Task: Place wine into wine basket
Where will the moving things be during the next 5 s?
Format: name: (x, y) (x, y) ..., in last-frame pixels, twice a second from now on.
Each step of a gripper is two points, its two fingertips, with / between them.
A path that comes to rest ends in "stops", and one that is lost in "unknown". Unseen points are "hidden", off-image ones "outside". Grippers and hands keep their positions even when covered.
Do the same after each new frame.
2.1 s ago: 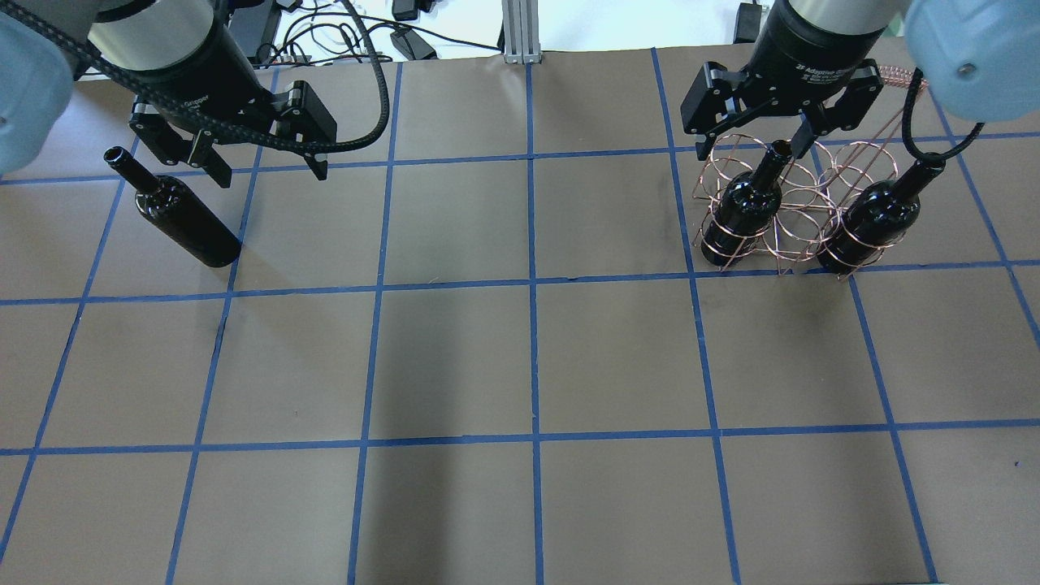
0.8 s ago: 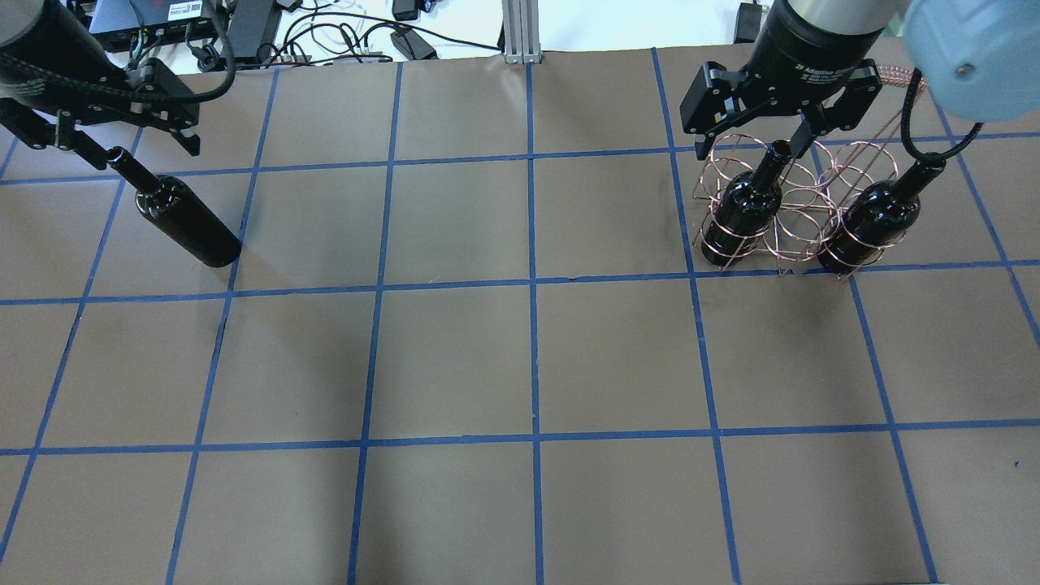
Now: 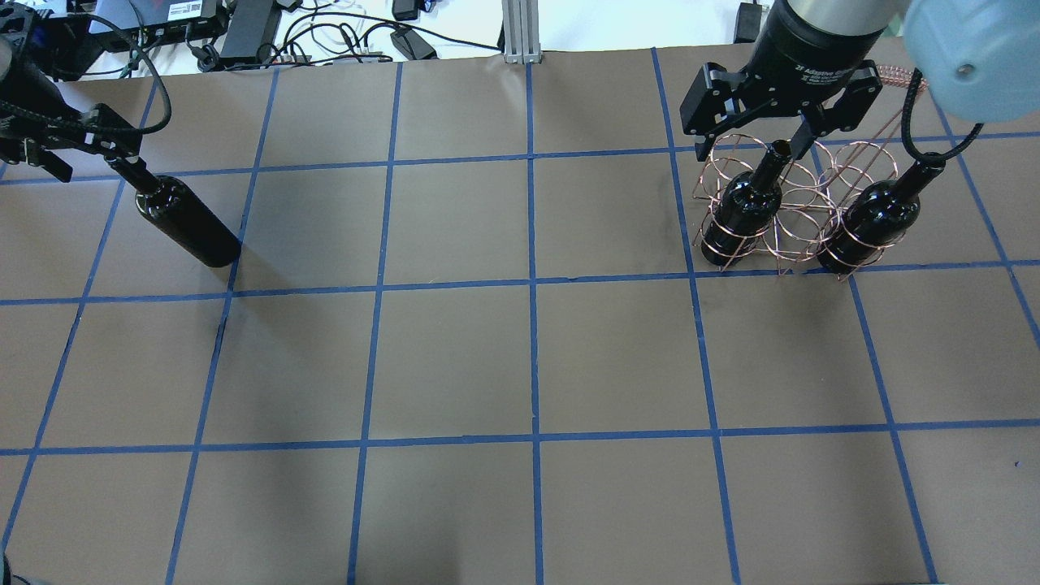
dark wine bottle: (185, 218) (185, 218) (185, 218) (185, 218) (184, 217) (183, 215) (190, 209) (263, 201) (359, 216) (413, 246) (454, 280)
robot's left gripper: (67, 173)/(137, 168) (80, 174)/(146, 169) (90, 173)/(145, 169) (96, 169)/(149, 165) (102, 169)/(150, 166) (118, 171)/(145, 169) (122, 162)/(144, 160) (207, 142)/(232, 139) (308, 162)/(335, 157) (394, 208)/(421, 203) (456, 255)/(482, 250)

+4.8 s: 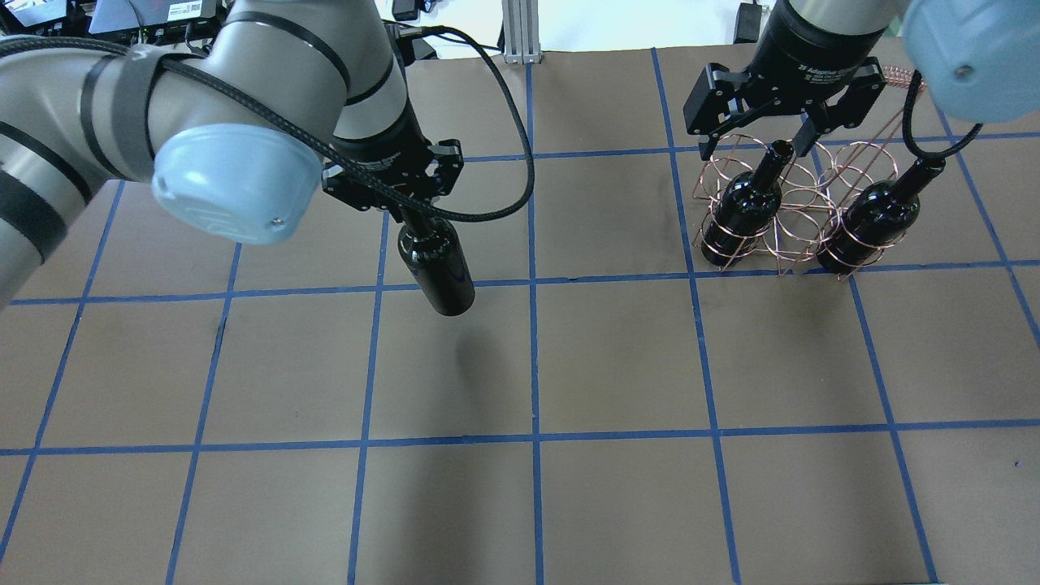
dark wine bottle: (434, 258) (474, 301) (501, 332) stops
robot's left gripper: (426, 231)/(452, 225) (470, 273)/(496, 266) (479, 292)/(504, 285) (479, 295)/(504, 288) (481, 296)/(506, 289) (474, 299)/(513, 288) (426, 264)/(500, 251) (306, 183)/(382, 170) (172, 163)/(261, 159) (162, 196)/(253, 195) (165, 204)/(256, 206)
robot's right gripper: (707, 152)/(795, 149) (707, 152)/(795, 149) (707, 152)/(795, 149) (705, 152)/(794, 150) (708, 150)/(798, 148) (712, 147)/(803, 140) (710, 151)/(801, 143) (645, 181)/(736, 167) (515, 240)/(601, 229) (460, 275)/(542, 263) (461, 291)/(539, 279)

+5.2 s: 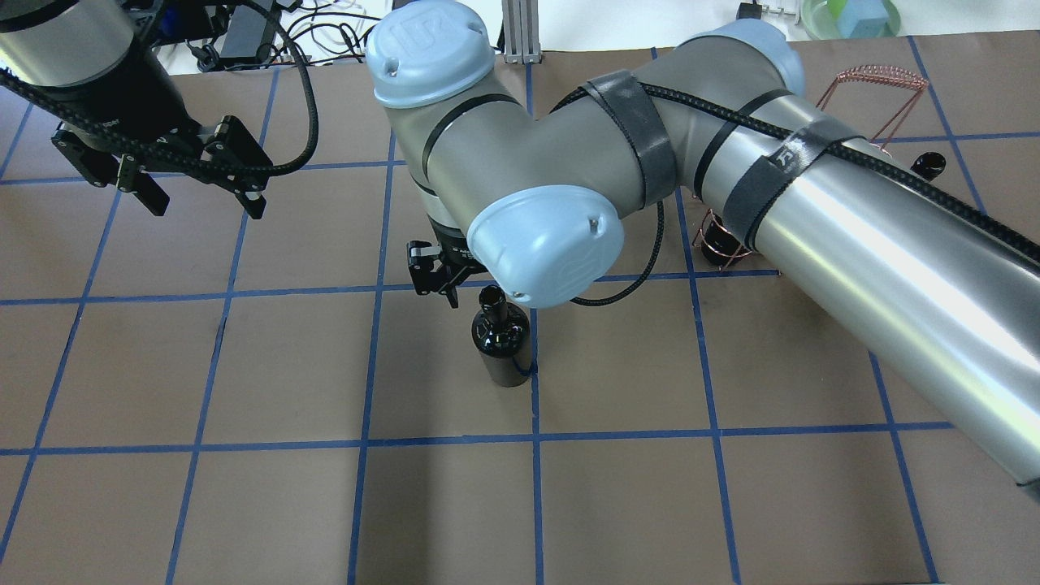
robot's right gripper: (462, 298)/(537, 286) (460, 314)/(531, 303) (464, 325)/(523, 317) (476, 328)/(510, 323) (482, 327)/(493, 325) (476, 327)/(495, 325) (448, 322)/(520, 315) (444, 317)/(516, 310) (461, 322)/(501, 318) (466, 322)/(492, 320) (475, 312)/(501, 309)

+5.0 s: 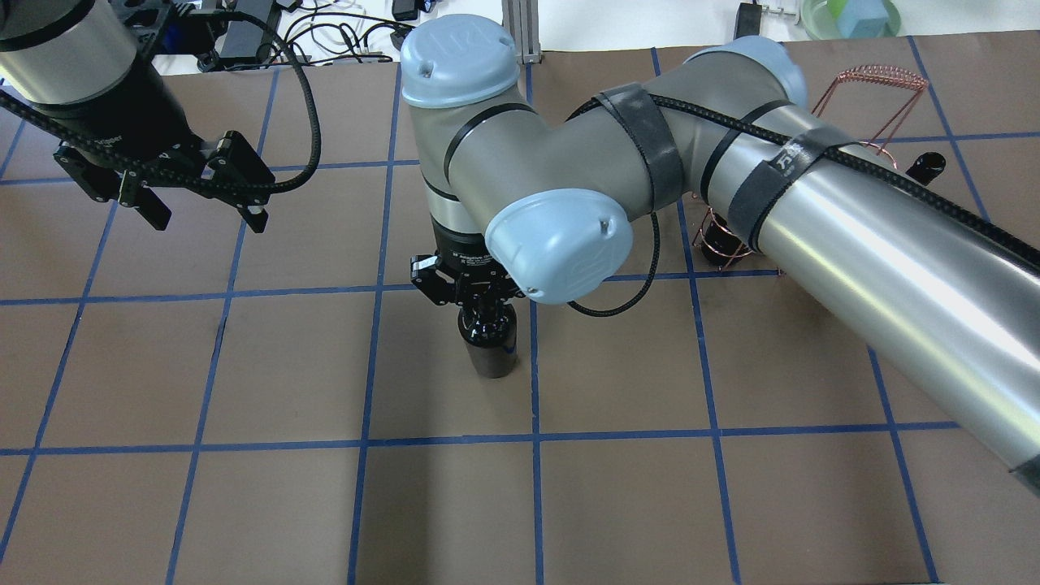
dark wine bottle: (488, 332) (536, 293) (629, 255) (736, 249) (814, 236) (858, 206) (852, 182) (847, 171) (844, 168) (841, 165) (835, 175)
robot's right gripper: (476, 310)/(502, 308) (518, 275)/(544, 273) (625, 230)/(654, 226) (744, 217)/(774, 211) (853, 202)/(883, 193) (899, 163)/(928, 155) (890, 140)/(917, 131) (885, 125)/(912, 116) (876, 120)/(902, 112) (871, 124)/(897, 116) (873, 133)/(899, 125)

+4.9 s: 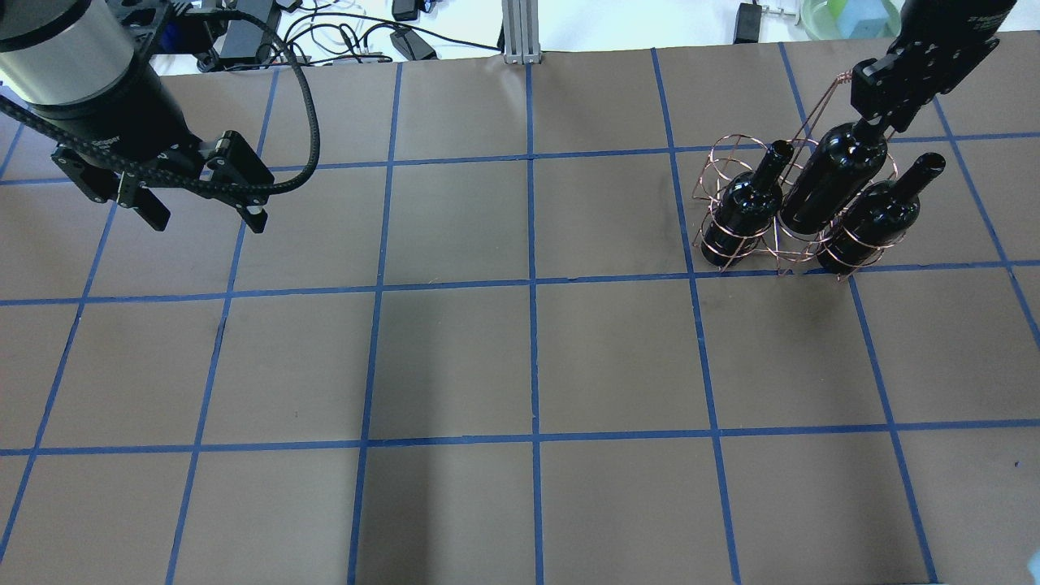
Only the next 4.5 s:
dark wine bottle: (835, 174) (834, 178) (827, 186) (821, 191) (817, 196) (811, 201) stops
dark wine bottle: (744, 210) (744, 210) (744, 210) (744, 210) (744, 209) (743, 202) (738, 191) stops
robot's right gripper: (872, 133)/(898, 124) (871, 136)/(896, 127) (860, 142)/(884, 134) (851, 147)/(873, 139) (845, 153)/(867, 146) (840, 159)/(862, 152) (831, 170)/(853, 164) (826, 169)/(873, 154) (843, 145)/(918, 122) (810, 113)/(905, 98)

